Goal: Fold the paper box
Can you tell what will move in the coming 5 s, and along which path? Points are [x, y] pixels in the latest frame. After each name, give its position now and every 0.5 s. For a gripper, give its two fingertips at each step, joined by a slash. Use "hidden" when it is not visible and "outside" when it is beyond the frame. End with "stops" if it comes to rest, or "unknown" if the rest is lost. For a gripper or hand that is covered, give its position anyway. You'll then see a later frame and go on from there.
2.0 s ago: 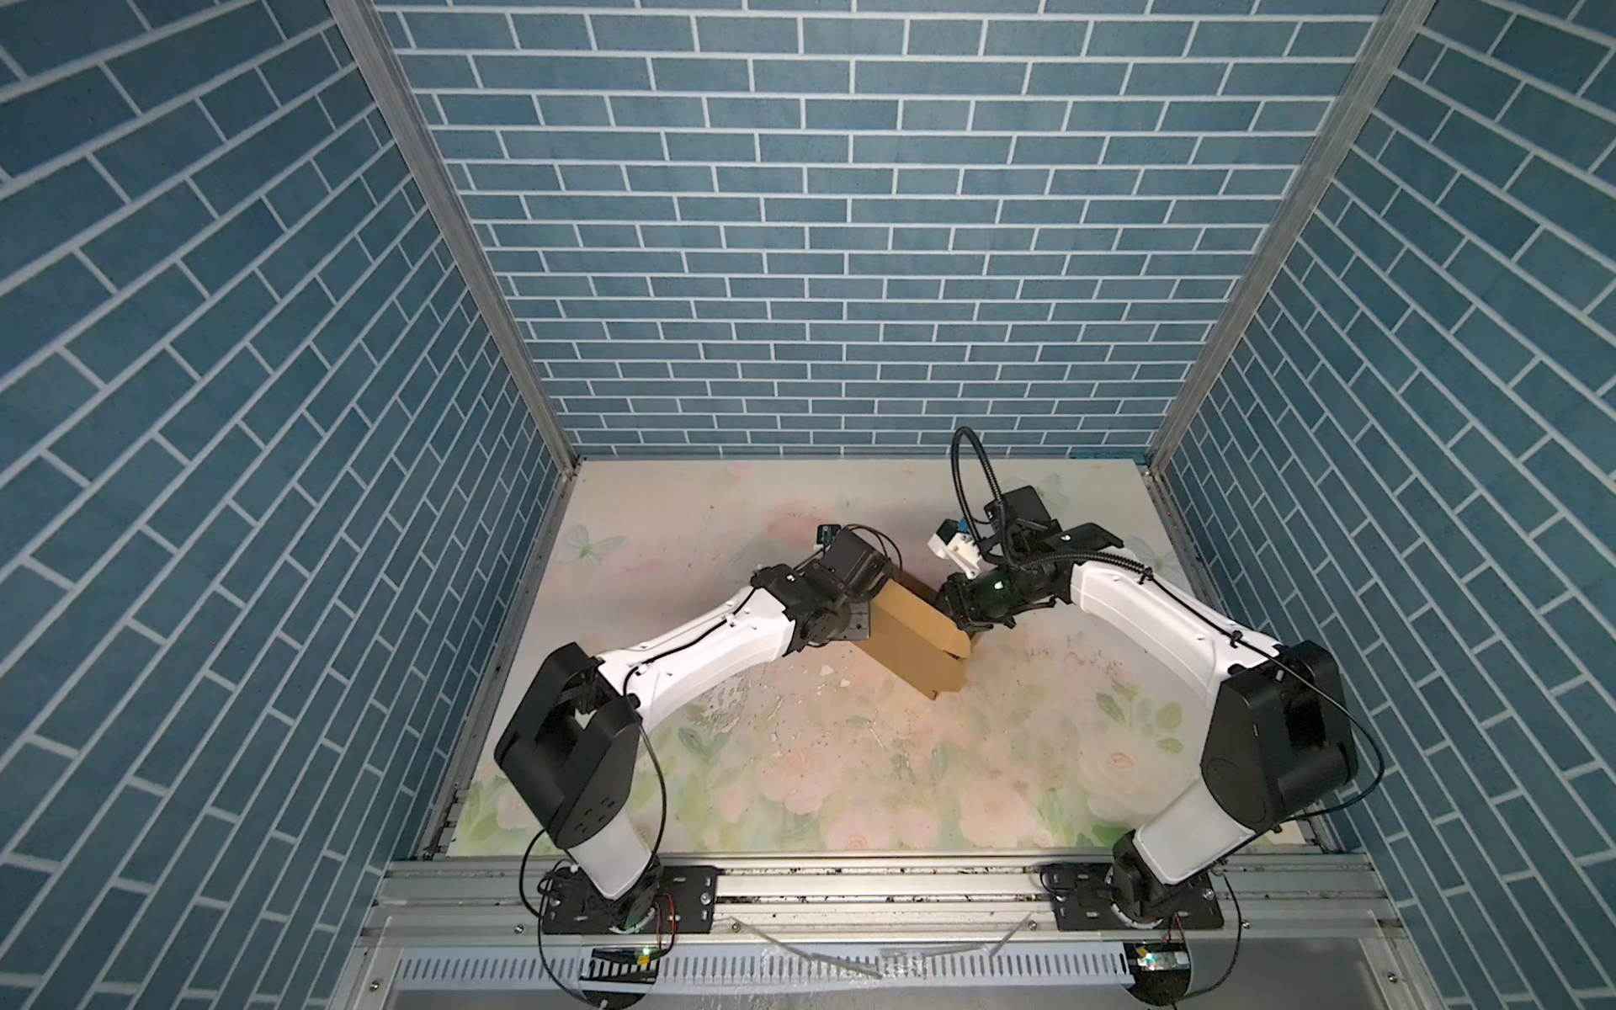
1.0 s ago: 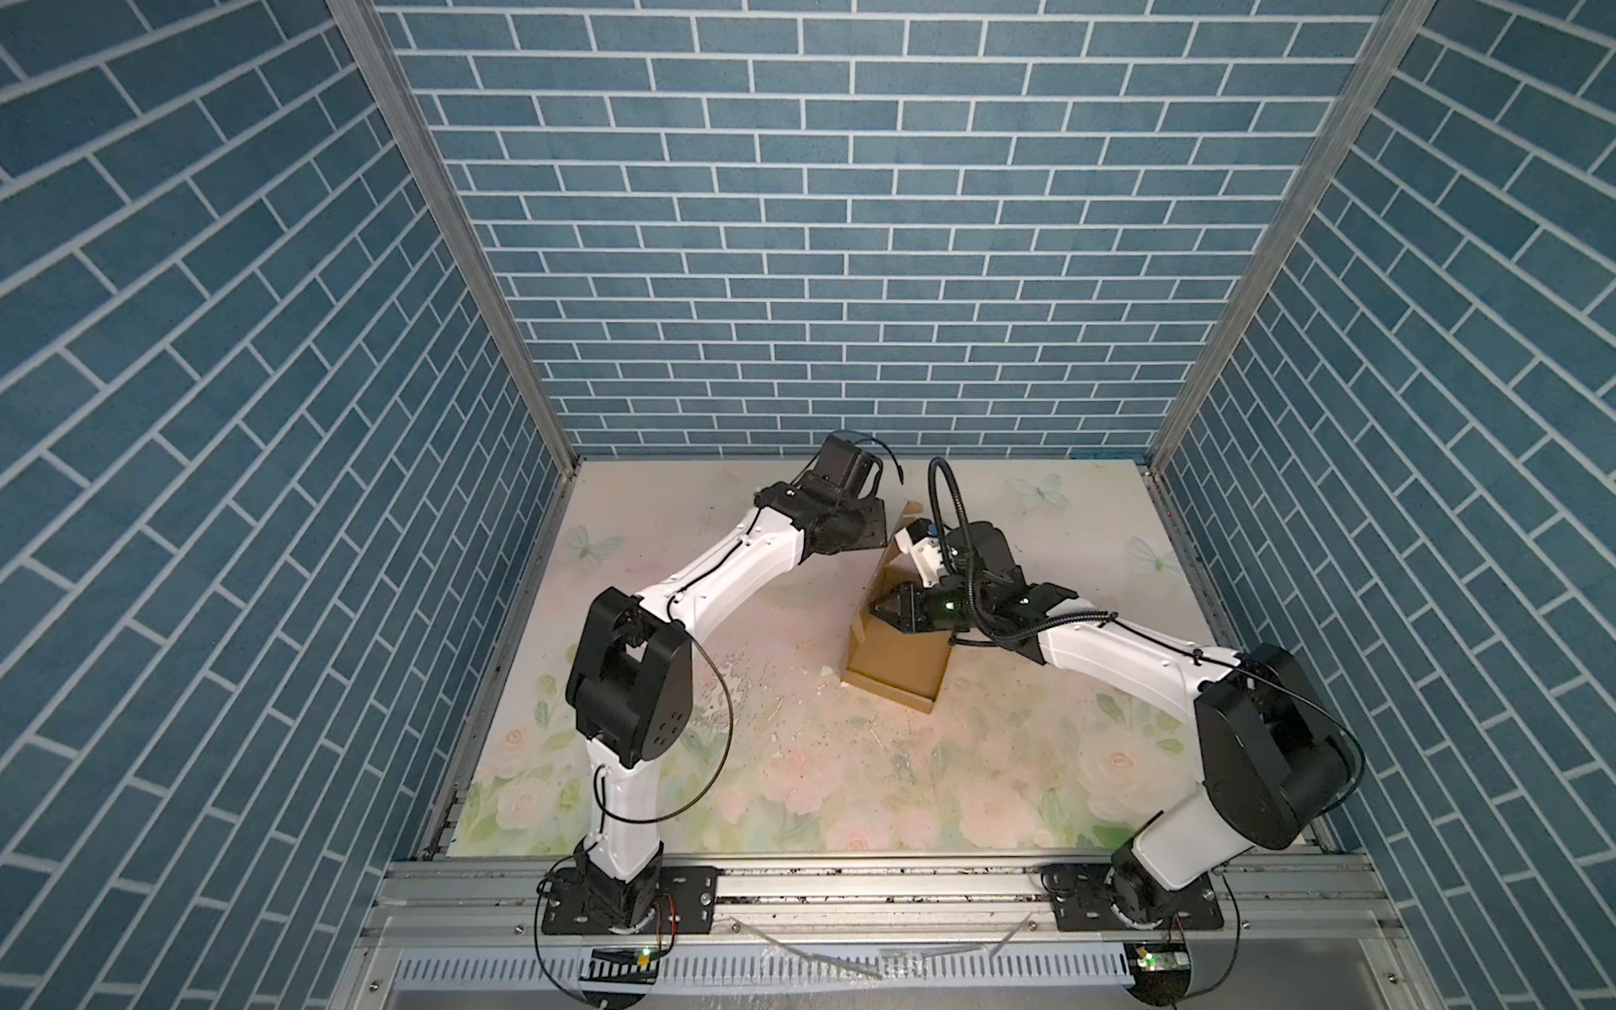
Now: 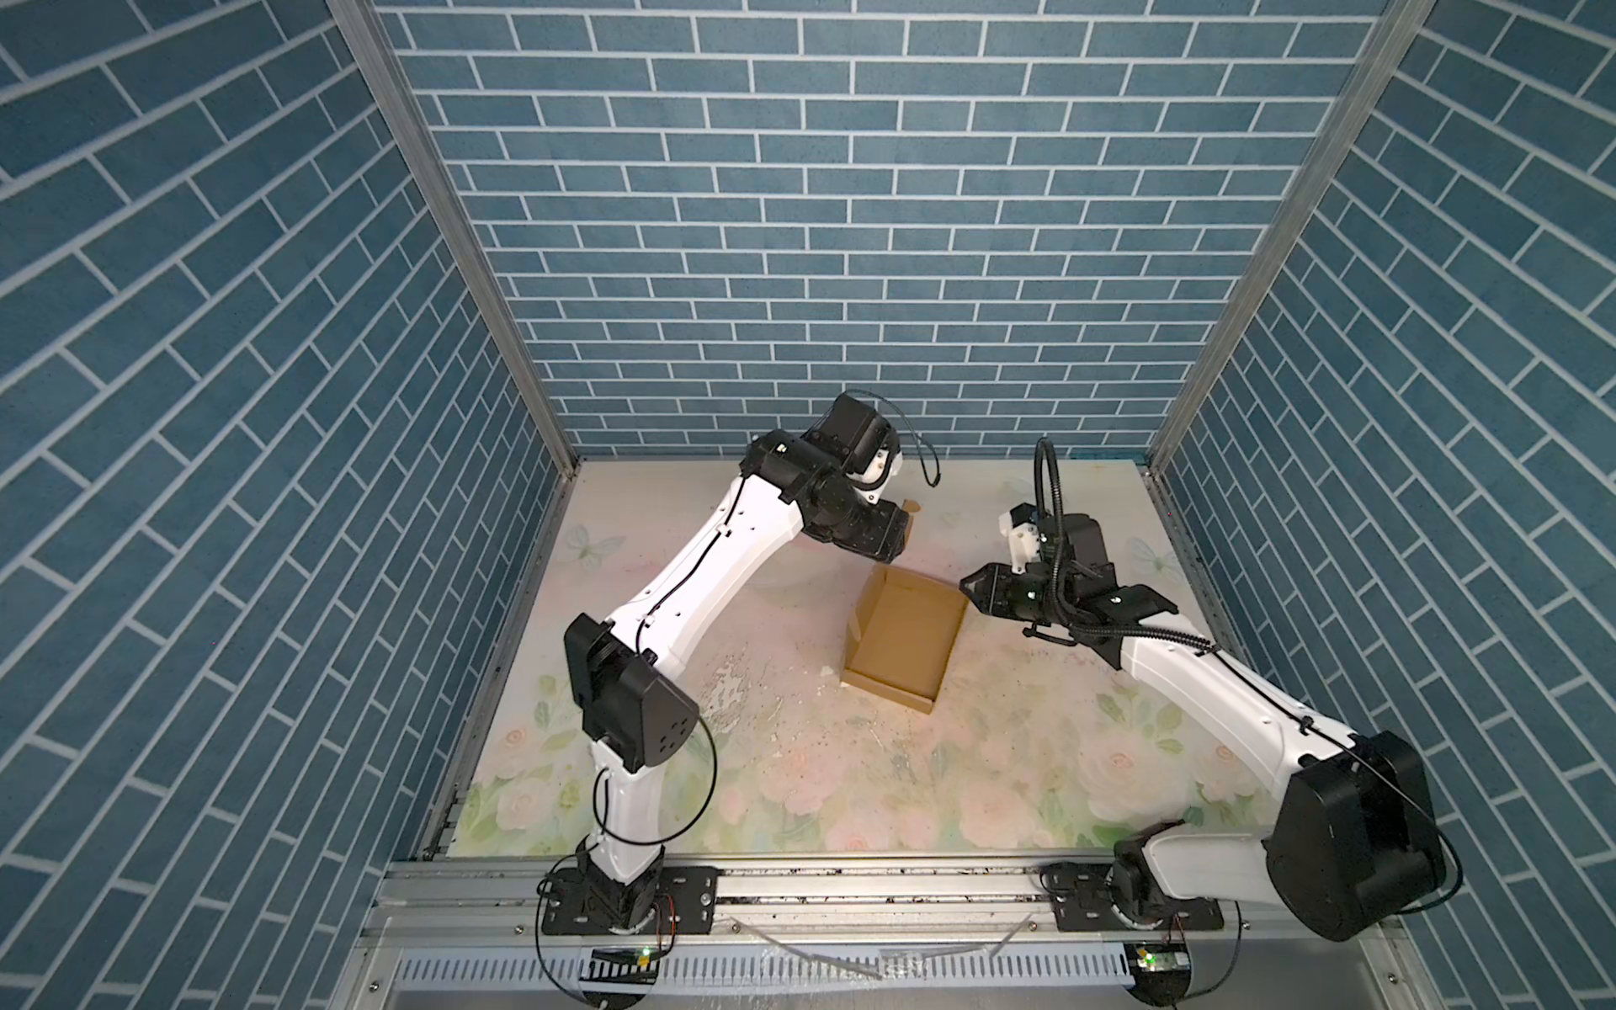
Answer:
robot's left gripper: [859, 536]/[902, 549] [871, 566]/[887, 576] [873, 562]/[875, 564] [883, 546]/[885, 549] [885, 554]/[886, 557] [887, 552]/[888, 554] [890, 549]/[892, 552] [895, 548]/[897, 550] [893, 537]/[901, 547] [859, 521]/[883, 544] [785, 531]/[817, 548]
robot's right gripper: [960, 585]/[973, 588] [978, 589]/[991, 592] [964, 580]/[983, 581] [957, 566]/[975, 562] [956, 544]/[974, 538] [946, 545]/[961, 539] [946, 549]/[954, 546] [944, 538]/[949, 537] [947, 537]/[948, 536] [954, 541]/[955, 541] [953, 548]/[954, 548]

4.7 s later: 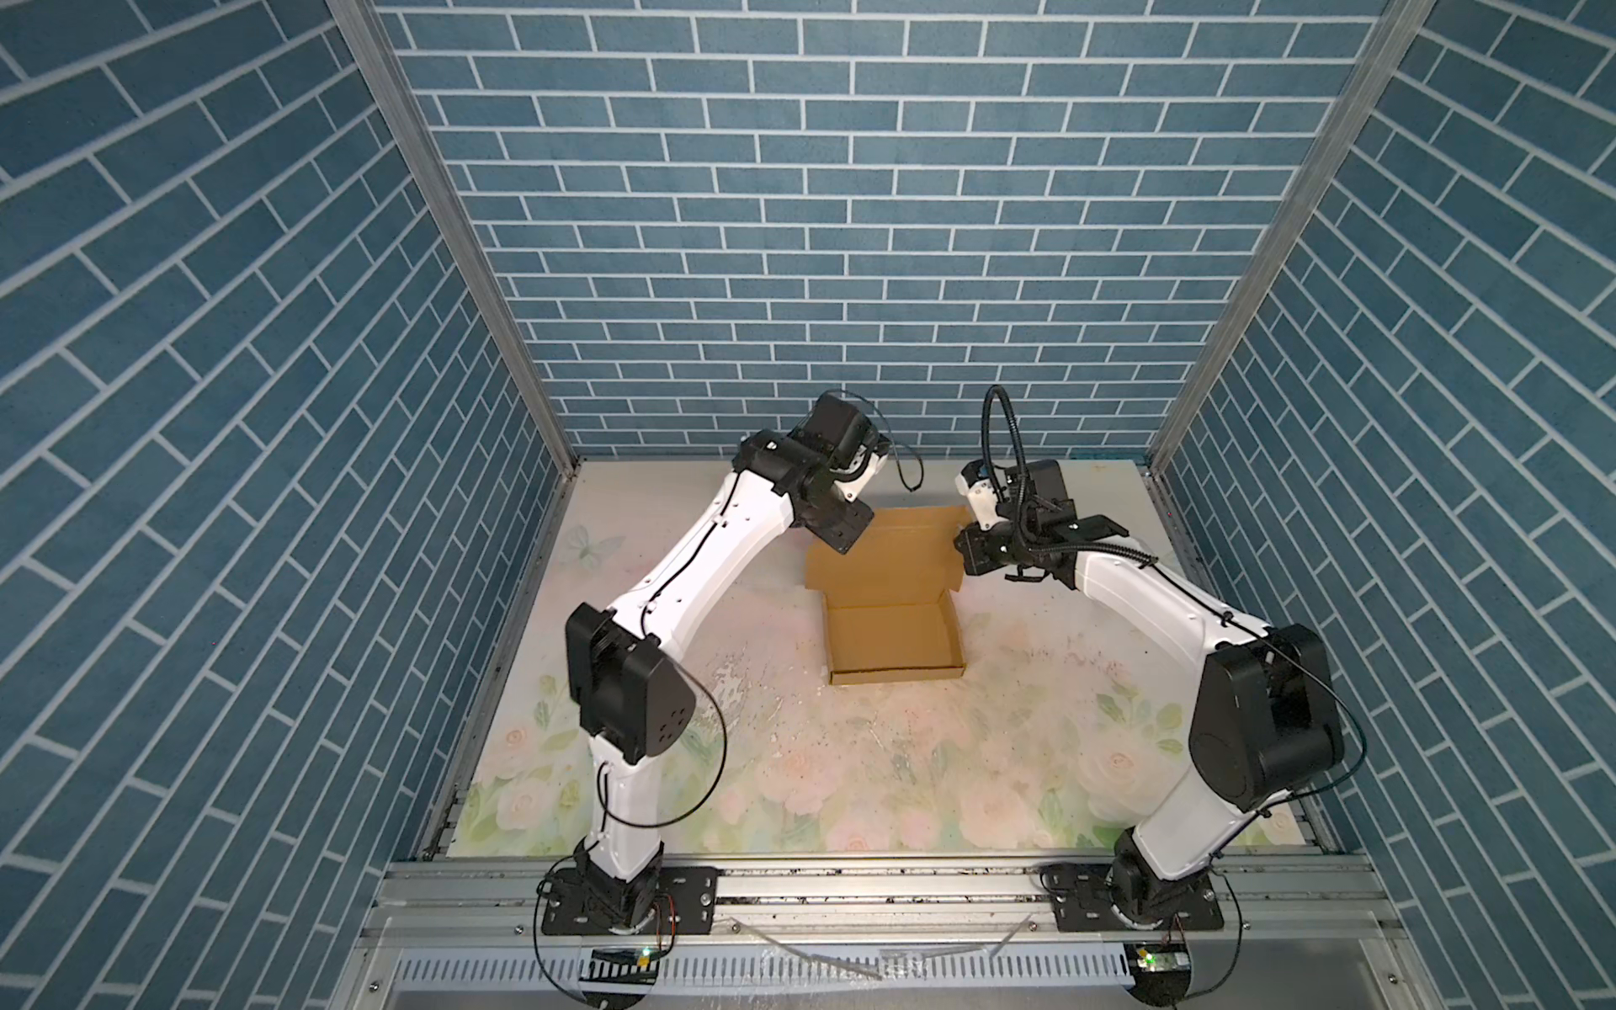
robot's left gripper: [826, 513]/[856, 535] [783, 551]/[815, 566] [785, 526]/[816, 540] [792, 520]/[820, 532] [806, 516]/[828, 526] [815, 522]/[824, 526] [819, 529]/[822, 530] [814, 539]/[816, 539] [819, 539]/[821, 540] [816, 546]/[817, 546] [819, 560]/[820, 560]
robot's right gripper: [955, 544]/[956, 544] [950, 551]/[951, 550] [950, 552]/[951, 551] [949, 553]/[951, 552] [949, 553]/[951, 553] [950, 550]/[951, 550] [946, 551]/[951, 549] [949, 554]/[954, 552] [946, 558]/[948, 557] [941, 560]/[942, 560] [944, 578]/[945, 578]

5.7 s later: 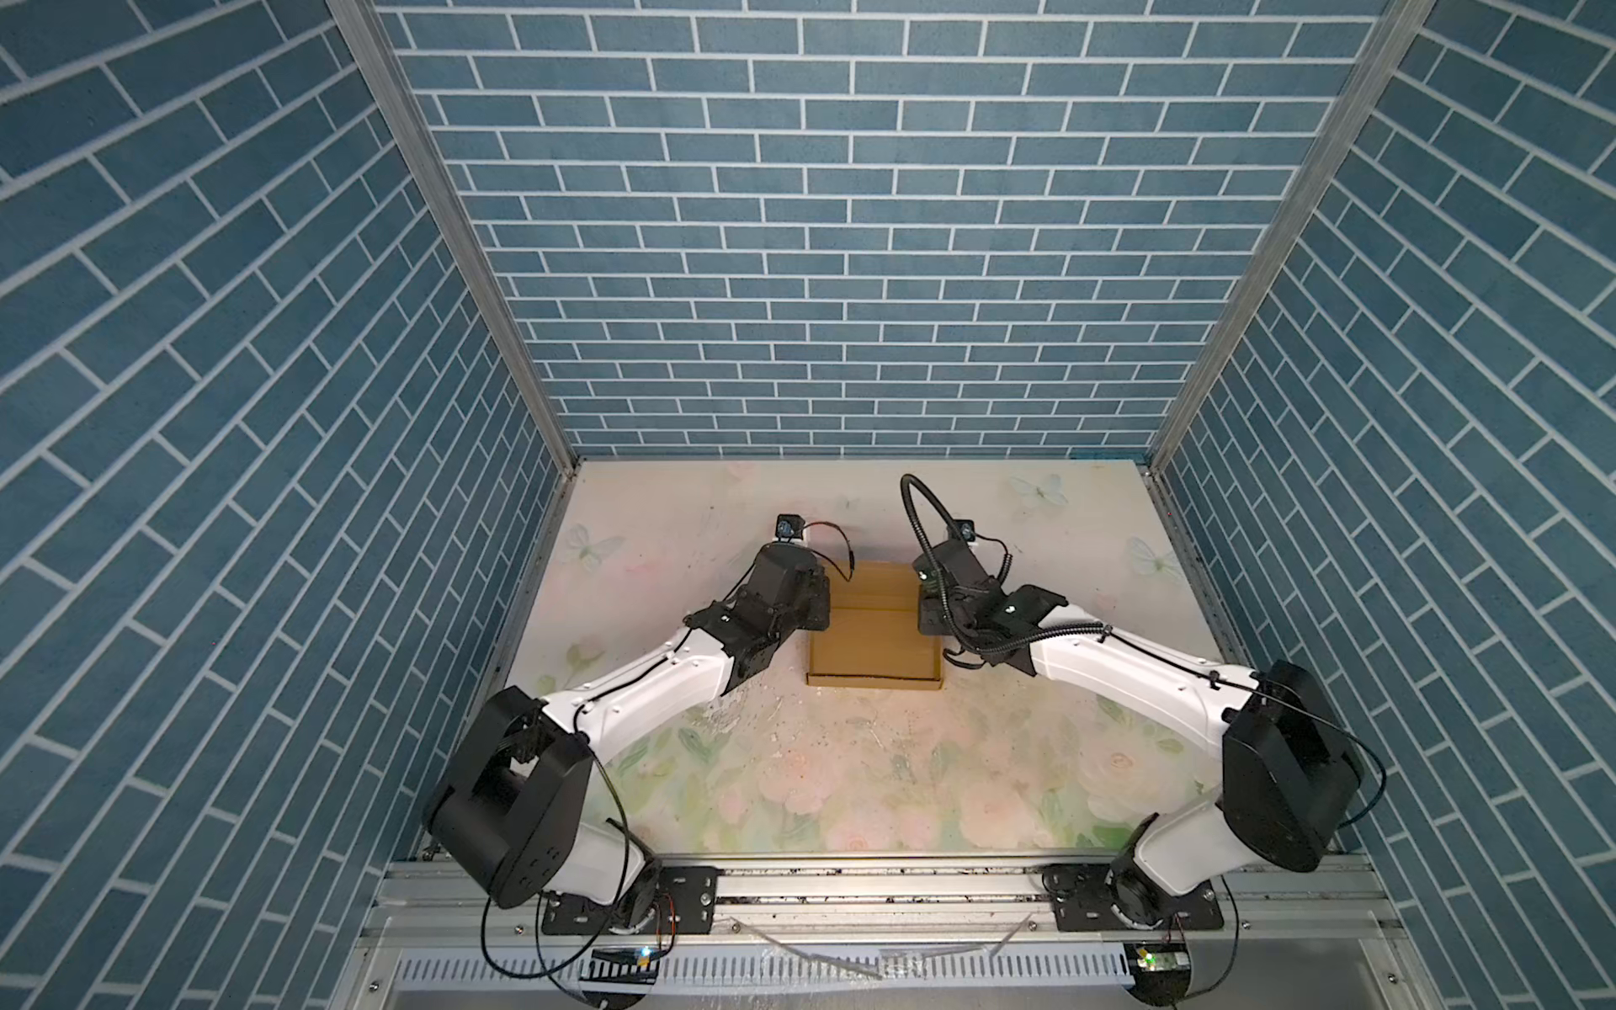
robot's left gripper: [813, 584]/[815, 584] [809, 597]/[810, 597] [805, 617]/[808, 617] [799, 629]/[801, 629] [793, 642]/[796, 642] [790, 654]/[793, 654] [792, 658]/[796, 659] [794, 662]/[799, 663] [790, 673]/[802, 675] [776, 683]/[796, 685] [734, 713]/[763, 713]
robot's right gripper: [940, 598]/[941, 598] [934, 607]/[936, 607] [933, 624]/[934, 624] [929, 645]/[937, 645] [934, 667]/[953, 666] [944, 697]/[961, 695] [933, 633]/[951, 630] [890, 632]/[902, 630] [877, 629]/[887, 627] [872, 637]/[880, 635] [869, 641]/[876, 639]

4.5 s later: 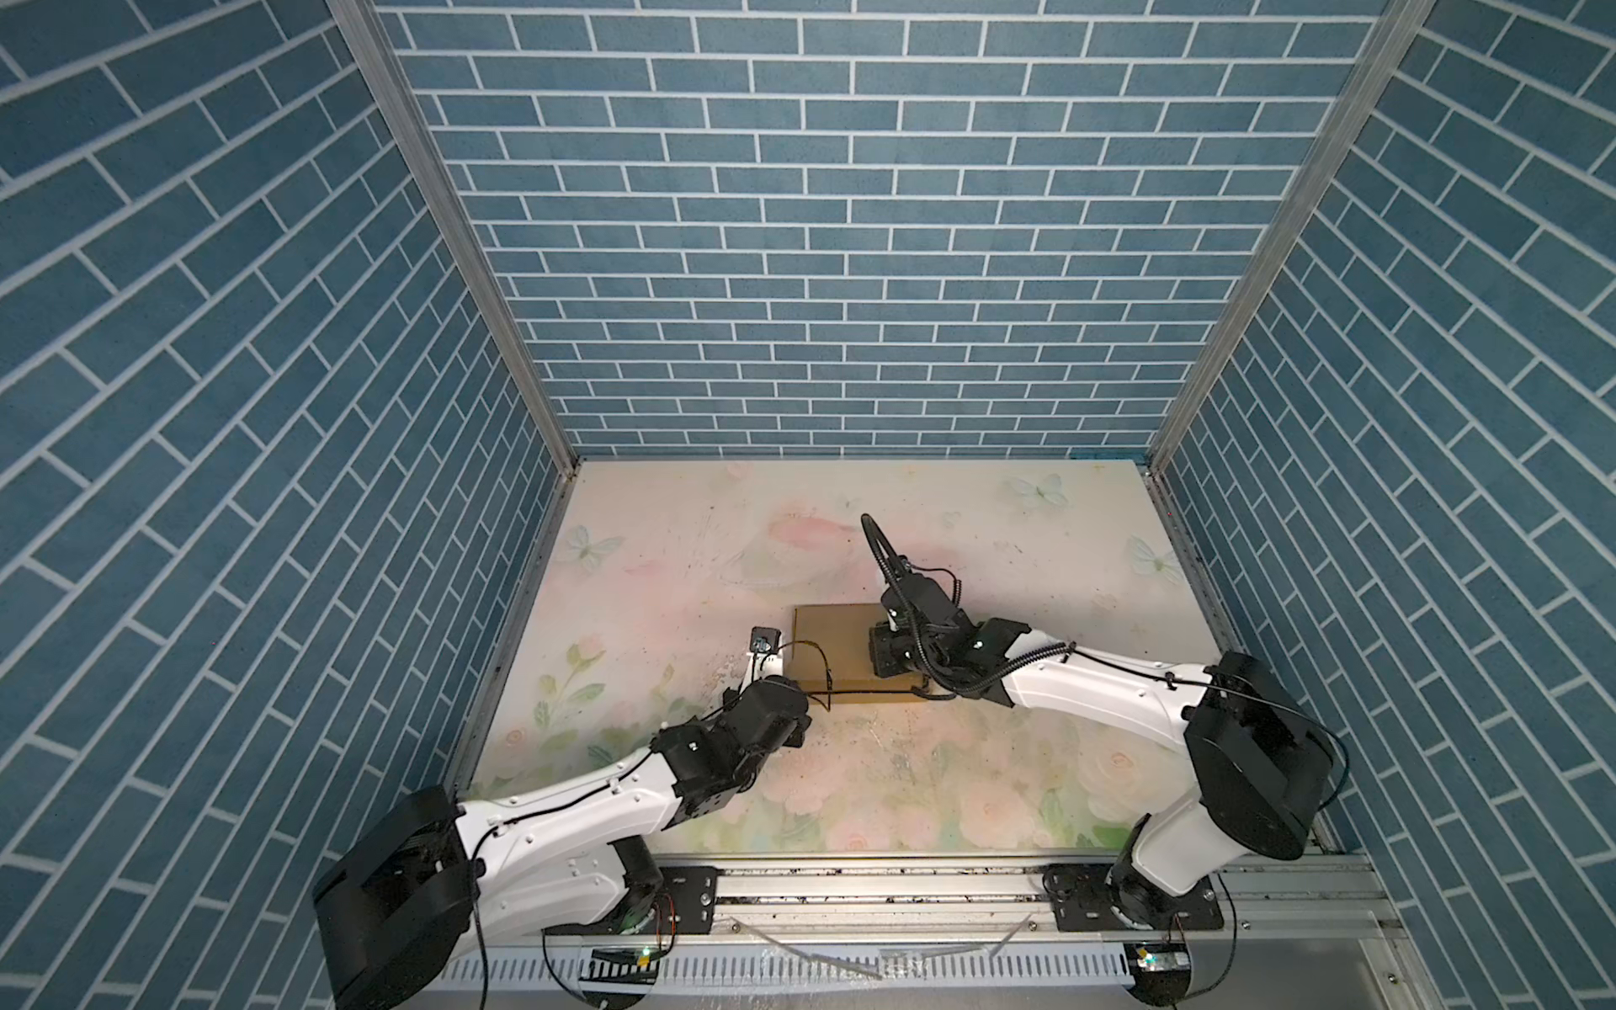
robot's left gripper: [776, 683]/[796, 685] [734, 713]/[763, 713] [716, 706]/[757, 705] [735, 681]/[770, 679] [770, 644]/[791, 644] stops
robot's right gripper: [872, 637]/[880, 635] [869, 641]/[876, 639] [871, 653]/[877, 652] [888, 638]/[900, 636] [928, 620]/[943, 619] [942, 627]/[956, 627] [948, 630]/[963, 629] [936, 633]/[963, 635] [916, 638]/[944, 645] [904, 637]/[929, 648] [893, 641]/[915, 653]

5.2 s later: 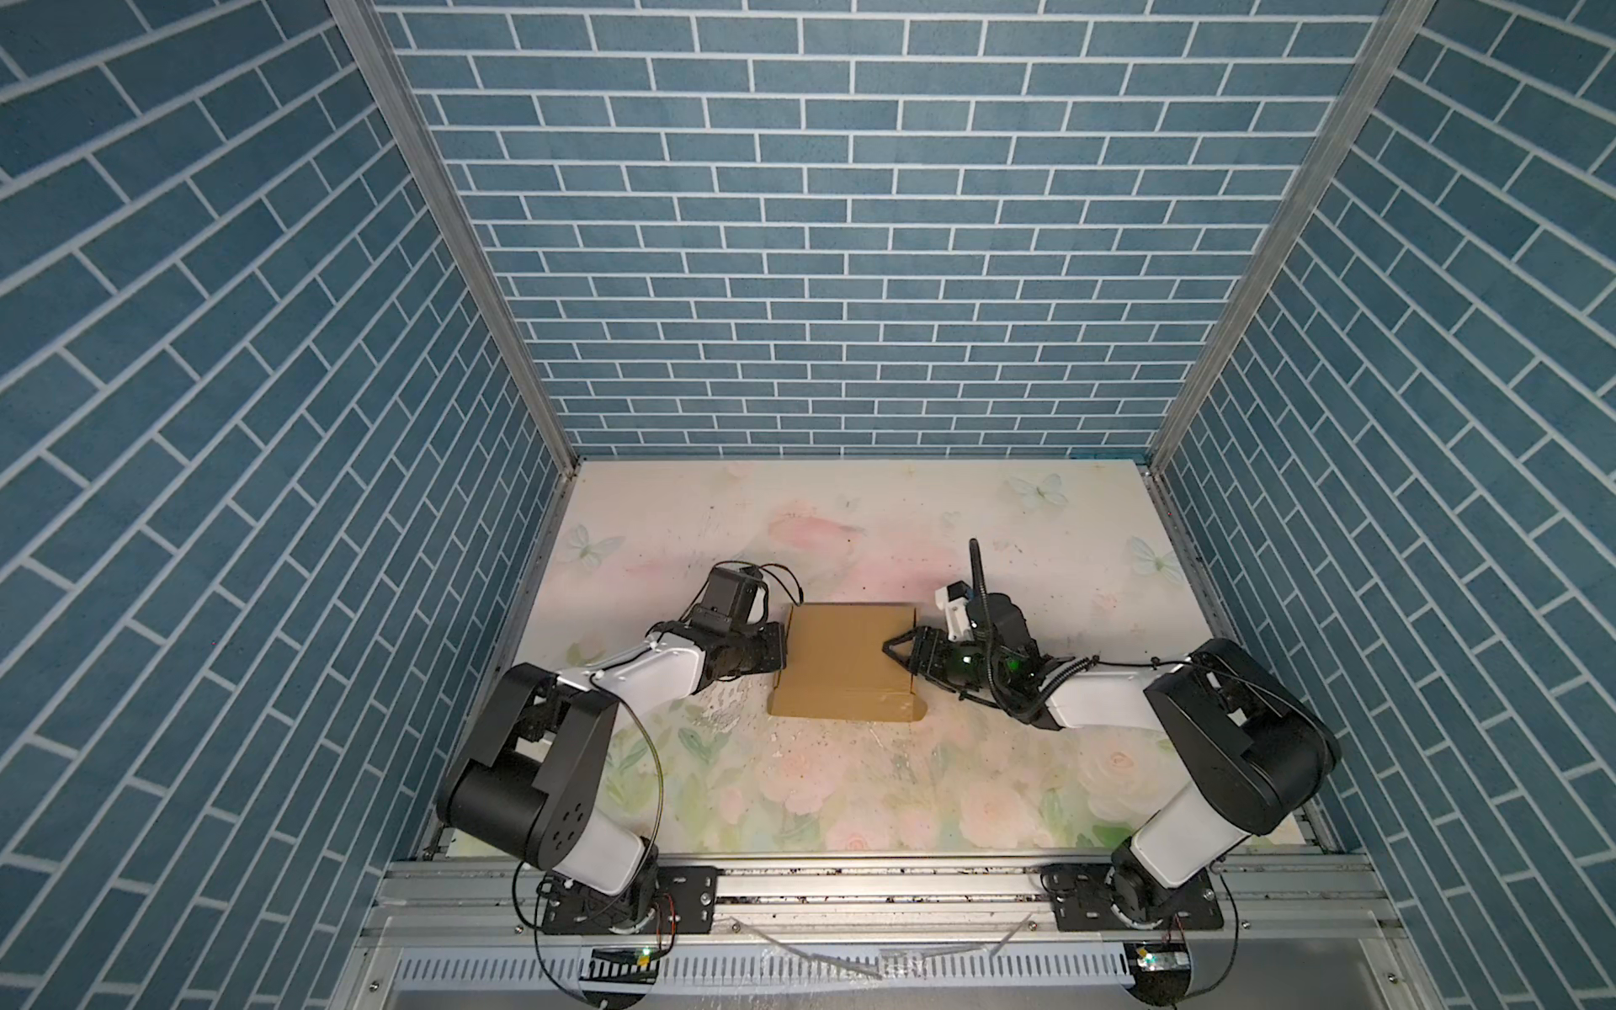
brown cardboard box: [846, 662] [843, 651] [838, 644] [858, 613] [888, 576] [898, 549] [893, 531] [891, 519] [891, 510] [883, 499] [864, 485]
robot's left gripper: [780, 651]/[785, 650] [775, 651]/[783, 650] [757, 636]/[779, 632] [729, 572]/[782, 563] [765, 562]/[809, 549] [798, 547]/[828, 530] [822, 523]/[841, 509] [846, 510]/[857, 499] [846, 500]/[853, 491] [848, 488]/[852, 480] [820, 470]/[822, 460]
robot's right gripper: [884, 648]/[906, 660] [869, 634]/[888, 645] [864, 623]/[877, 632] [884, 595]/[895, 604] [921, 541]/[929, 551] [932, 518]/[937, 527] [926, 508]/[930, 518] [924, 495]/[927, 504] [924, 487]/[926, 495] [924, 484]/[927, 496] [960, 485]/[969, 497]

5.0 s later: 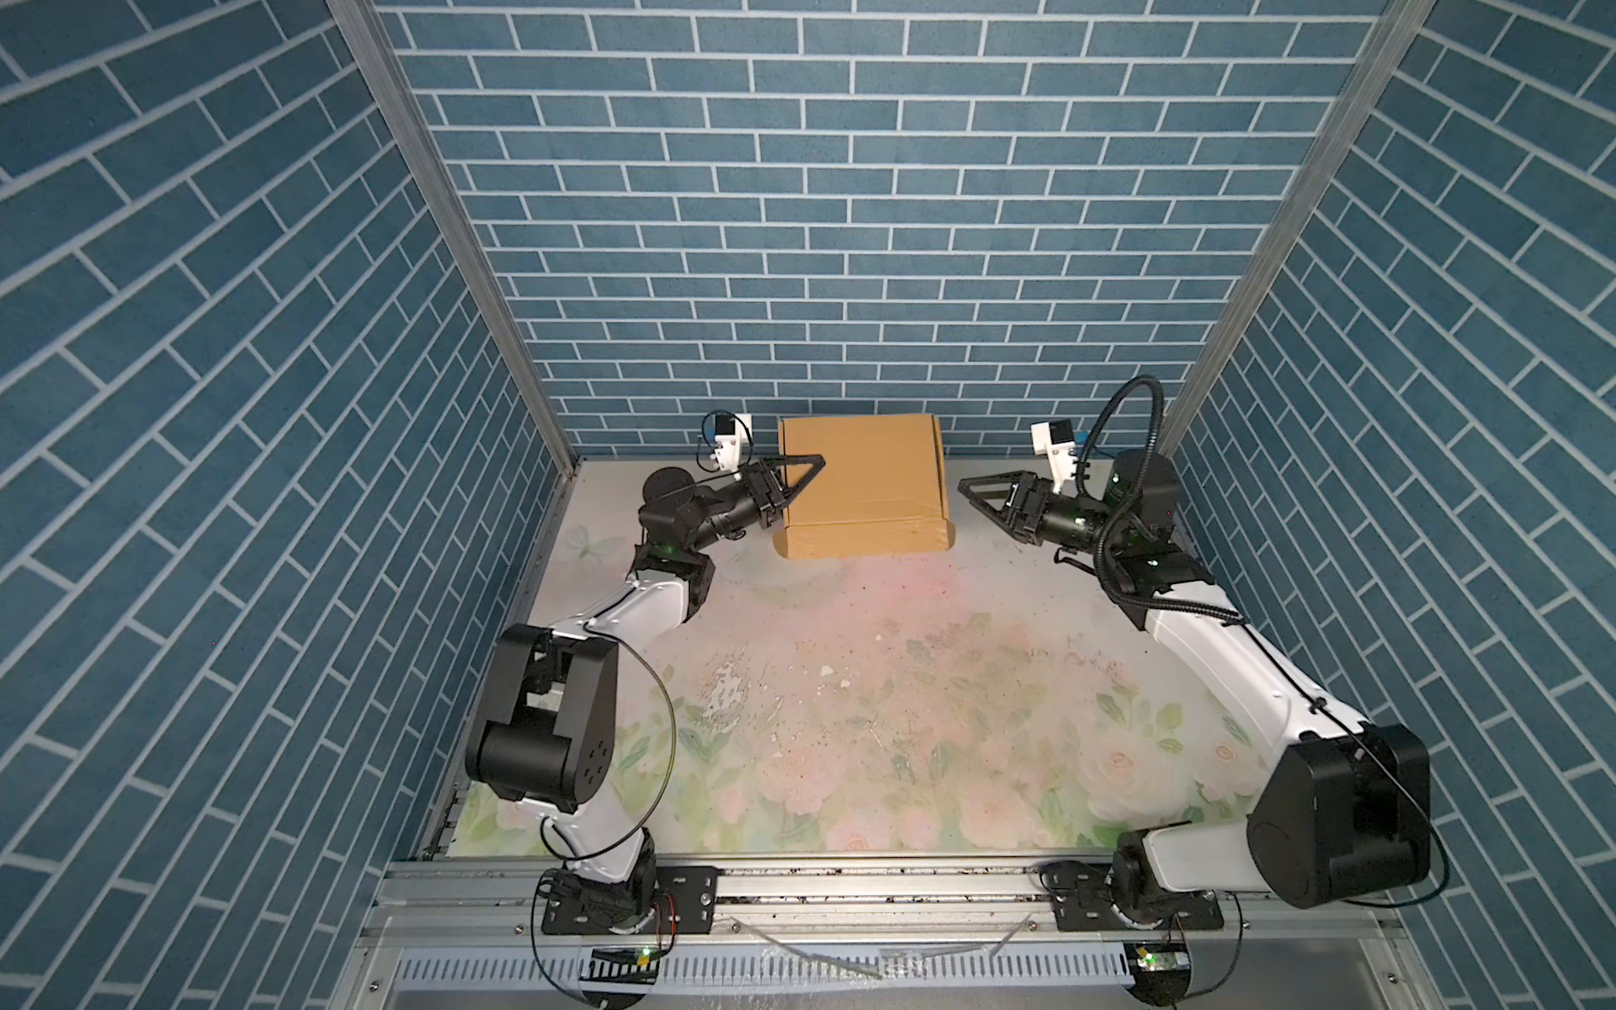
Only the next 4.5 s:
brown cardboard box: [864, 485] [838, 483] [826, 510] [826, 536] [831, 555] [836, 573] [837, 576] [846, 576] stops
robot's left gripper: [820, 470]/[822, 460] [795, 477]/[796, 459] [778, 522]/[779, 498] [779, 548]/[783, 523] [786, 577]/[793, 551] [788, 572]/[795, 547] [791, 574]/[798, 548] [800, 573]/[807, 547] [801, 576]/[812, 535] [781, 556]/[788, 507]
robot's right gripper: [960, 485]/[969, 497] [981, 493]/[1013, 489] [968, 566]/[1003, 542] [919, 602]/[944, 565] [908, 607]/[929, 567] [895, 619]/[910, 576] [880, 616]/[895, 577] [875, 607]/[887, 573] stops

